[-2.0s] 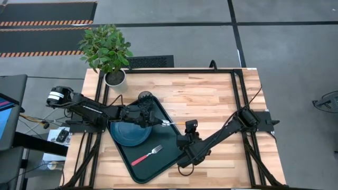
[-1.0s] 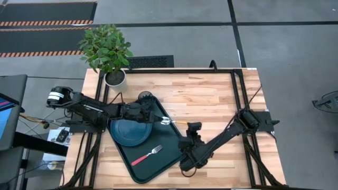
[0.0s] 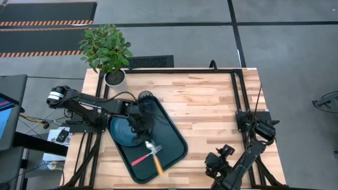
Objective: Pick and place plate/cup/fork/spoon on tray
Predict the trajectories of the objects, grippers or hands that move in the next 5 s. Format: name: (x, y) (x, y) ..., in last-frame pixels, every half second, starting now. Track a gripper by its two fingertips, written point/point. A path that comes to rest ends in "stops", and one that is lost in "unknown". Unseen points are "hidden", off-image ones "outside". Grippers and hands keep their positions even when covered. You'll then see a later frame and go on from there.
spoon with orange handle: (154, 157) (143, 156) (146, 158) (148, 161) (148, 166) (148, 168) (147, 171) (144, 169) stops
robot's left gripper: (151, 141)/(151, 141) (145, 146)/(145, 146) (149, 156)/(149, 156) (151, 158)/(151, 158) (154, 160)/(154, 160) (155, 160)/(155, 160) (158, 157)/(157, 157) (160, 154)/(157, 155) (150, 147)/(149, 149) (132, 145)/(132, 145) (131, 145)/(131, 145)
robot's right gripper: (211, 156)/(216, 148) (213, 152)/(219, 145) (212, 152)/(218, 145) (210, 154)/(216, 147) (207, 153)/(213, 147) (207, 154)/(213, 147) (208, 153)/(213, 147) (206, 152)/(212, 146) (184, 149)/(188, 140) (154, 154)/(156, 144) (153, 157)/(155, 148)

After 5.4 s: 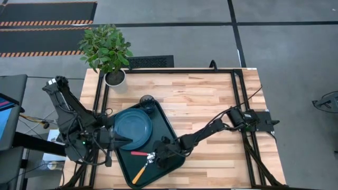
robot's right gripper: (151, 160)/(154, 152) (151, 159)/(153, 152) (152, 156)/(152, 155) (158, 160)/(158, 160) (164, 163)/(164, 162) (165, 165)/(165, 165) (164, 166)/(166, 165) (161, 166)/(163, 163) (148, 150)/(148, 150) (145, 150)/(145, 150) (144, 152)/(144, 152)

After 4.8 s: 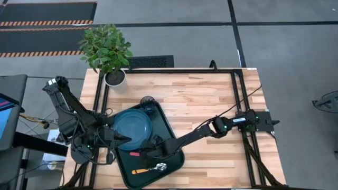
robot's left gripper: (131, 140)/(131, 140) (131, 139)/(131, 139) (131, 139)/(131, 139) (130, 138)/(130, 138) (133, 143)/(133, 143) (138, 147)/(138, 147) (138, 149)/(138, 149) (136, 157)/(136, 157) (137, 161)/(137, 161) stops
robot's right gripper: (144, 151)/(144, 151) (144, 154)/(144, 154) (145, 158)/(145, 158) (142, 160)/(142, 160) (154, 174)/(154, 174) (160, 173)/(160, 172) (161, 170)/(161, 170) stops

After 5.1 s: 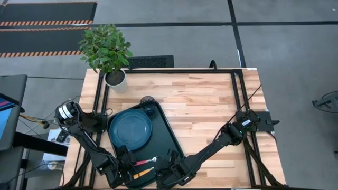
robot's left gripper: (136, 164)/(136, 164) (135, 162)/(135, 162) (132, 161)/(132, 161) (131, 164)/(132, 164) (132, 165)/(132, 165) (133, 167)/(133, 167) (135, 169)/(135, 169) (137, 171)/(137, 171) (107, 145)/(107, 145) (100, 123)/(100, 123) (107, 125)/(107, 125)
robot's right gripper: (160, 170)/(160, 169) (160, 170)/(160, 169) (160, 170)/(160, 169) (160, 170)/(160, 169) (159, 170)/(159, 170) (158, 171)/(159, 170) (157, 171)/(158, 171) (157, 164)/(157, 164) (189, 119)/(189, 118) (199, 103)/(198, 102) (217, 104)/(217, 103)

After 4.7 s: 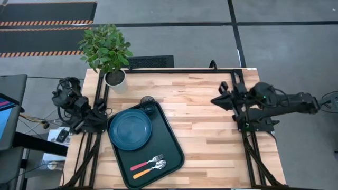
robot's left gripper: (105, 123)/(105, 123) (110, 128)/(110, 128) (117, 139)/(117, 139) (103, 153)/(103, 153) (112, 148)/(112, 148) (121, 139)/(121, 139) (126, 133)/(126, 133) stops
robot's right gripper: (211, 101)/(210, 99) (216, 105)/(216, 104) (216, 104)/(215, 103) (213, 108)/(212, 107) stops

